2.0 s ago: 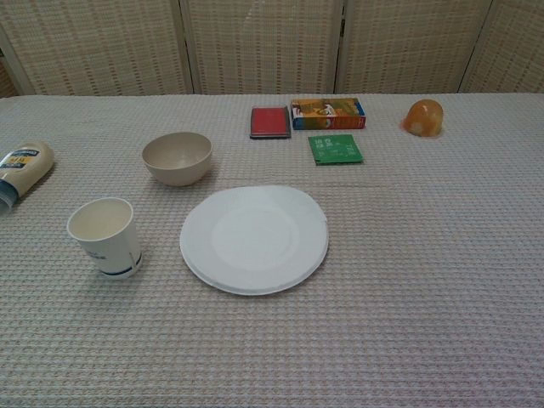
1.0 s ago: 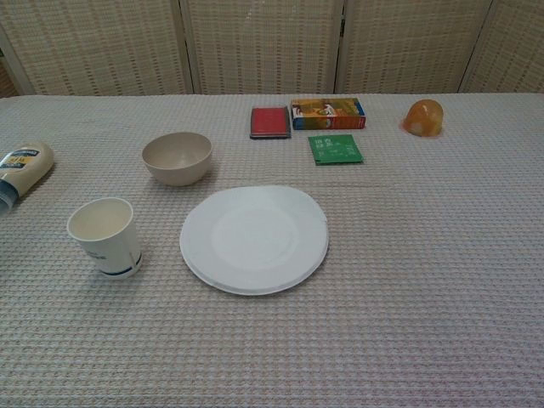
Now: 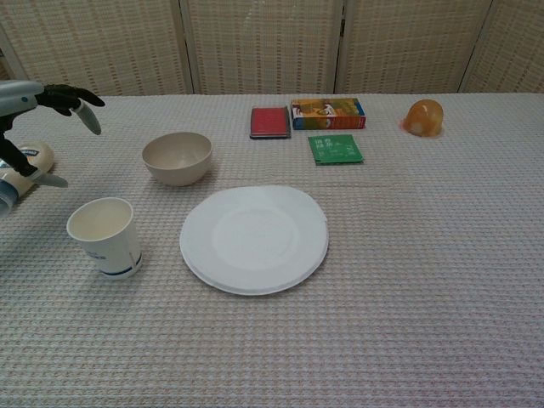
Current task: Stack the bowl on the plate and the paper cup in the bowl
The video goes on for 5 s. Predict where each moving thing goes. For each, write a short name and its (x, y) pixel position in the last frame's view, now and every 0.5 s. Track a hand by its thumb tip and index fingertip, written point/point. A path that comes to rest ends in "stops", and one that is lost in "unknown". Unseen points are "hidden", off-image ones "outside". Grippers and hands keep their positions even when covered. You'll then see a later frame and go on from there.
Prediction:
beige bowl: (177, 159) (177, 159) (177, 159) (177, 159) (173, 155) (168, 141) (184, 139) (219, 166) (242, 195) (239, 207) (233, 210)
five-fingered robot hand: (66, 184)/(98, 133) (113, 172)/(137, 137) (148, 175)/(164, 149) (160, 178)/(167, 162) (164, 180)/(163, 169) (161, 169)/(159, 160) (175, 170)/(174, 160) (210, 197)/(211, 186) (234, 226)/(233, 217) (231, 239)/(229, 230) (226, 247)/(225, 237)

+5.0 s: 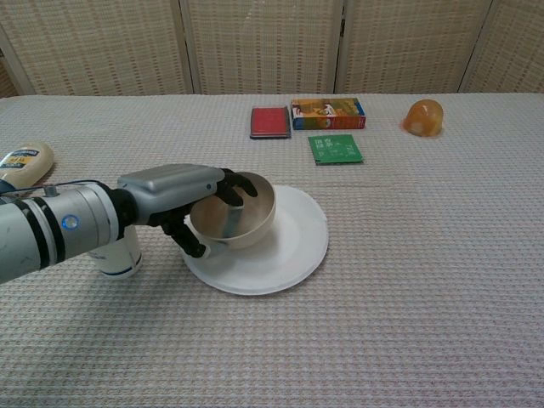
white paper cup: (106, 237) (106, 237) (106, 237) (106, 237) (106, 237) (106, 238) (104, 240) (108, 217) (137, 170) (185, 165) (215, 178)
five-fingered robot hand: (226, 247)/(225, 237) (228, 265)/(237, 236) (216, 249)/(241, 202) (152, 232)/(186, 169) (97, 248)/(139, 191) (88, 251)/(133, 197) (79, 253)/(124, 207) (82, 228)/(124, 184) (112, 180)/(150, 136) (162, 173)/(196, 129) (193, 185)/(227, 145)

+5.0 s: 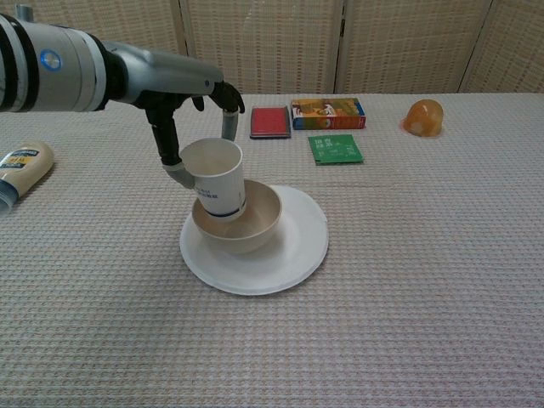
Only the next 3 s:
white paper cup: (215, 178) (228, 198) (237, 208) stops
five-fingered robot hand: (193, 185)/(227, 145) (208, 204)/(240, 166) (219, 214)/(250, 178) (225, 215)/(264, 171) (195, 180)/(239, 123) outside outside

